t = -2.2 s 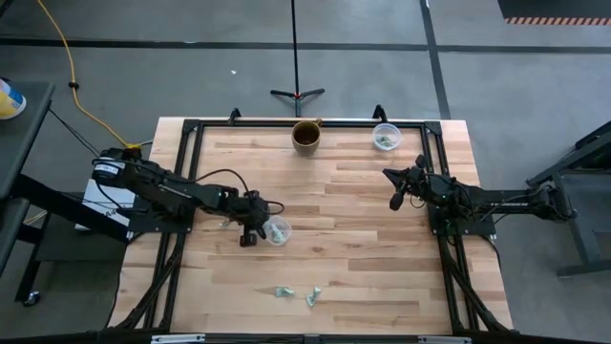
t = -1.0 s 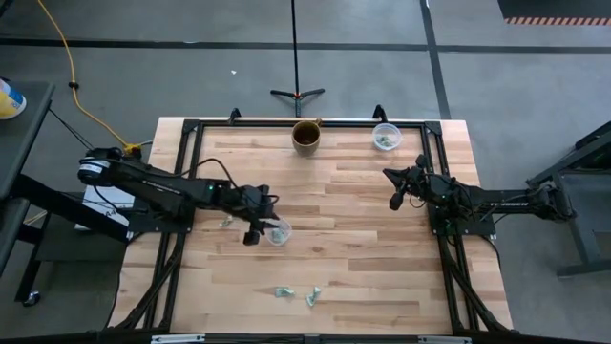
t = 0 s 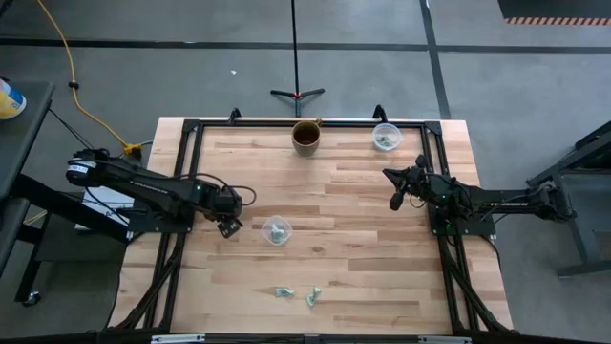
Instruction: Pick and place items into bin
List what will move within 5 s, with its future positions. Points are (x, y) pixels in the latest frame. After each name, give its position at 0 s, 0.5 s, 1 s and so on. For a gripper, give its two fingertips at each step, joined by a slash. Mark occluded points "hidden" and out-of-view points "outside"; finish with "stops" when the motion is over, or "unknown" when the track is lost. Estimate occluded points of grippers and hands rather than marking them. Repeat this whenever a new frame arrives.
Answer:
robot's left gripper: (223, 212)/(232, 223) (227, 217)/(228, 220) (268, 214)/(268, 215) (277, 226)/(276, 231) (283, 231)/(276, 249) (281, 267)/(276, 283) (291, 287)/(291, 301) (286, 284)/(289, 299) (286, 287)/(287, 296) (285, 290)/(285, 292) (276, 235)/(277, 237)
robot's right gripper: (383, 171)/(383, 170) (383, 171)/(383, 170) (383, 170)/(384, 170) (383, 170)/(384, 170) (383, 171)/(383, 170) (380, 178)/(380, 177) (378, 185)/(378, 184) stops

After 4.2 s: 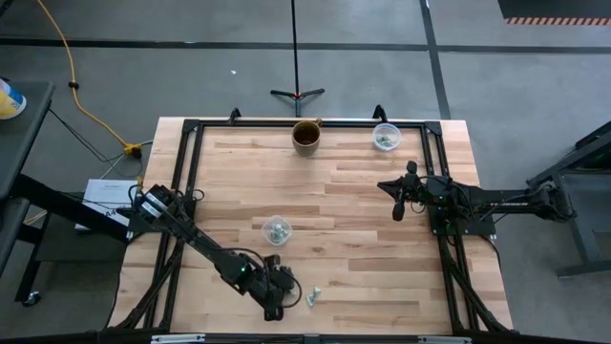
pale green wrapped candy: (284, 291) hidden hidden hidden (276, 229) (276, 229) (276, 229) (276, 229) (276, 229) hidden hidden
robot's left gripper: (287, 292)/(287, 293) (280, 263)/(280, 264) (277, 228)/(277, 229) (287, 222)/(290, 236) (319, 281)/(316, 295) (321, 283)/(317, 304) (320, 285)/(316, 306) (317, 289)/(315, 296) (308, 281)/(308, 283) (284, 234)/(284, 236) (283, 216)/(285, 226)

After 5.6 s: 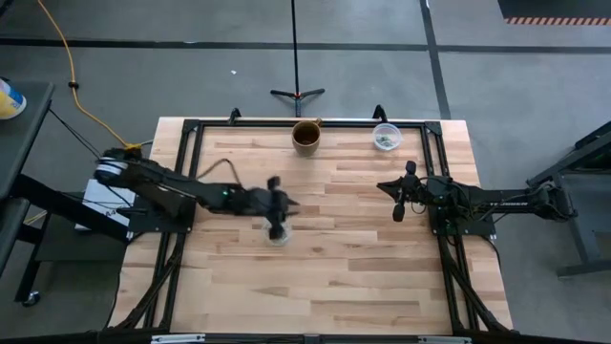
robot's left gripper: (299, 204)/(300, 214) (262, 191)/(262, 193) (247, 187)/(247, 189) (242, 187)/(242, 189) (242, 189)/(242, 190) stops

